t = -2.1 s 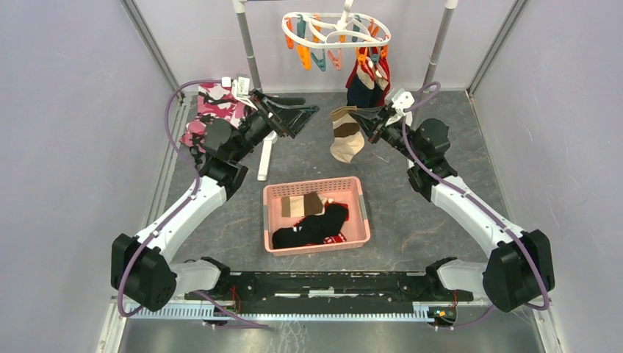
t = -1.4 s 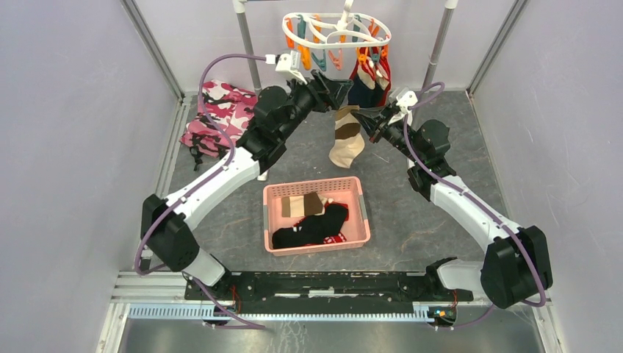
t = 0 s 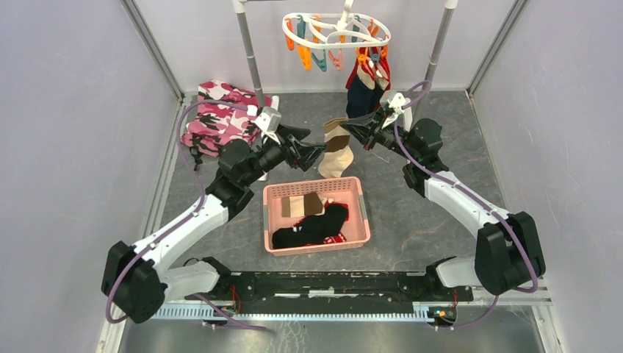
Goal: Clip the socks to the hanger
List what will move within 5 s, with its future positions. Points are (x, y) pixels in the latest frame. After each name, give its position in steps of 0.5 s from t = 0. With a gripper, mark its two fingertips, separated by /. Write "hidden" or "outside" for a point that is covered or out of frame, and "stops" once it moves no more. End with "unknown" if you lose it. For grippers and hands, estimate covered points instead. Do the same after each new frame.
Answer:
beige and brown striped sock: (336, 148) (334, 149) (326, 152) (320, 159) (322, 162) (330, 156) (339, 147) (346, 144) stops
robot's left gripper: (310, 130)/(326, 143) (318, 128)/(327, 135) (317, 129)/(317, 129) (320, 141)/(320, 141) (320, 138)/(320, 138) (323, 126)/(324, 131) (297, 107)/(302, 114) (320, 90)/(331, 95) (328, 69)/(345, 65) (334, 68)/(350, 65) (331, 64)/(350, 60)
robot's right gripper: (342, 122)/(342, 122) (339, 123)/(339, 123) (335, 130)/(335, 130) (321, 151)/(322, 146) (321, 150)/(321, 150) (327, 142)/(327, 142) (346, 126)/(346, 126) (349, 119)/(349, 119) stops

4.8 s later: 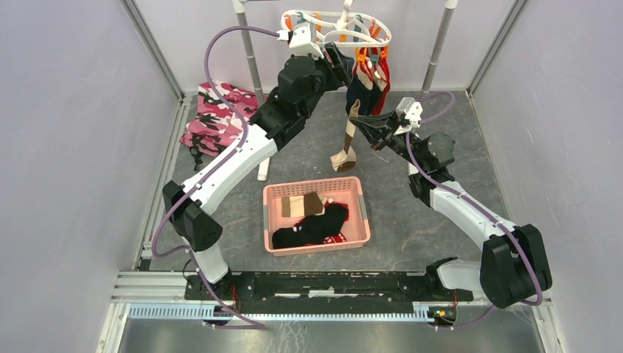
beige and brown striped sock: (348, 142) (346, 144) (349, 141) (349, 141) (349, 141) (350, 140) (352, 138) (354, 134) stops
robot's left gripper: (332, 63)/(351, 59) (330, 63)/(350, 59) (320, 61)/(343, 56) (318, 64)/(339, 59) (325, 57)/(341, 52) (326, 60)/(345, 55) (326, 59)/(346, 53) (323, 58)/(343, 53) (313, 54)/(333, 49) (315, 52)/(333, 48) (318, 50)/(335, 47)
robot's right gripper: (352, 117)/(352, 117) (352, 117)/(352, 117) (355, 114)/(355, 114) (356, 114)/(356, 114) (356, 114)/(356, 114) (356, 113)/(356, 113) (357, 113)/(357, 113) (359, 108)/(359, 108) (361, 105)/(361, 105) stops

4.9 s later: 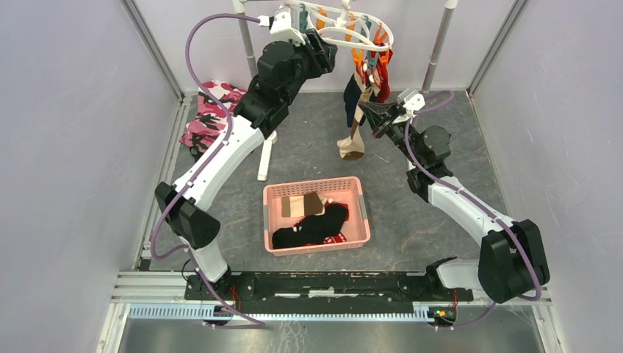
beige and brown striped sock: (355, 130) (354, 130) (354, 130) (343, 131) (331, 132) (332, 118) (331, 111) (329, 108) (331, 106) (332, 103) (331, 101)
robot's left gripper: (317, 51)/(335, 47) (321, 49)/(336, 45) (325, 48)/(337, 46) stops
robot's right gripper: (361, 101)/(361, 101) (361, 101)/(361, 101) (361, 101)/(361, 101) (358, 103)/(358, 103) (340, 100)/(340, 100) (333, 88)/(333, 88) (331, 80)/(331, 80) (331, 77)/(331, 77) (335, 73)/(335, 73) (335, 70)/(335, 70) (334, 66)/(334, 66)

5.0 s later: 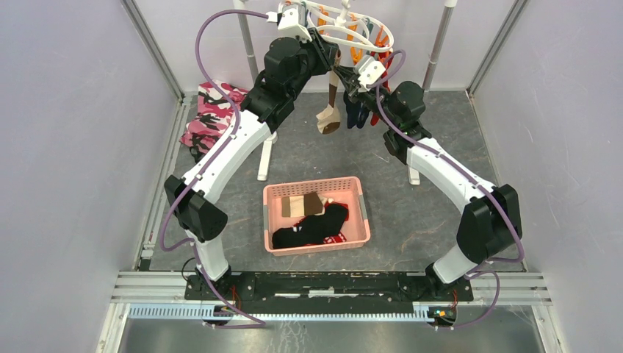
beige and brown striped sock: (305, 205) (305, 205) (305, 205) (305, 205) (305, 205) (305, 205) (305, 205) (305, 204) (310, 199) (323, 189) (333, 176)
robot's left gripper: (329, 47)/(335, 46) (327, 47)/(338, 45) (318, 55)/(339, 50) (303, 92)/(326, 93) (297, 174)/(315, 182) (287, 179)/(307, 185) (271, 182)/(292, 185) (268, 183)/(289, 185) (269, 181)/(290, 184) (282, 181)/(301, 187) (303, 179)/(314, 180)
robot's right gripper: (334, 65)/(334, 65) (335, 64)/(335, 64) (338, 67)/(341, 64) (341, 90)/(353, 77) (340, 150)/(350, 134) (325, 197)/(333, 184) (311, 200)/(320, 190) (311, 200)/(313, 198) (315, 191)/(315, 191) (340, 172)/(340, 172) (340, 164)/(340, 164)

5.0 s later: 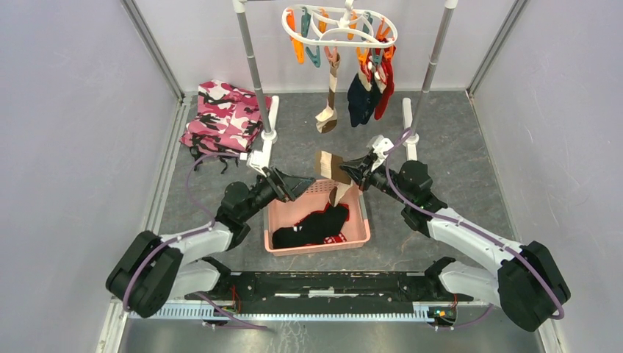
beige and brown striped sock: (334, 175) (329, 167) (329, 166) (329, 165) (329, 166) (325, 167) (316, 184) (306, 200) (303, 206) (302, 206) (310, 193)
robot's left gripper: (304, 178)/(314, 178) (313, 167)/(314, 163) (315, 163)/(315, 157) (317, 160)/(317, 154) (318, 151)/(318, 151) (305, 159)/(305, 159) (309, 173)/(309, 173) (301, 187)/(301, 187) (295, 196)/(295, 196) (291, 192)/(291, 192) (288, 177)/(288, 177)
robot's right gripper: (340, 164)/(340, 164) (334, 156)/(334, 156) (334, 154)/(334, 154) (333, 153)/(333, 153) (335, 160)/(335, 160) (338, 164)/(345, 155) (325, 175)/(332, 152) (308, 185)/(306, 158) (300, 185)/(291, 161) (300, 188)/(294, 176) (301, 177)/(301, 177)

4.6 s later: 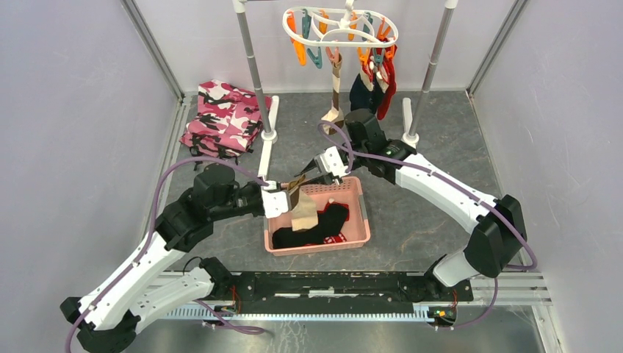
beige and brown striped sock: (302, 206) (313, 188) (324, 171) (325, 164) (323, 165) (319, 165) (314, 166) (312, 170) (310, 172) (312, 179) (317, 177)
robot's left gripper: (290, 190)/(290, 190) (284, 170)/(290, 179) (269, 129)/(289, 142) (299, 125)/(306, 146) (311, 133)/(316, 158) (316, 133)/(320, 141) (309, 130)/(309, 130) (311, 141)/(311, 141) (311, 141)/(311, 141) (316, 141)/(315, 144) (300, 116)/(299, 123)
robot's right gripper: (298, 185)/(295, 178) (304, 172)/(304, 172) (326, 142)/(326, 142) (330, 135)/(330, 135) (328, 138)/(328, 138) (326, 140)/(326, 140) (321, 159)/(322, 147) (319, 159)/(320, 148) (317, 161)/(317, 154) (311, 164)/(311, 164) (316, 159)/(316, 159)

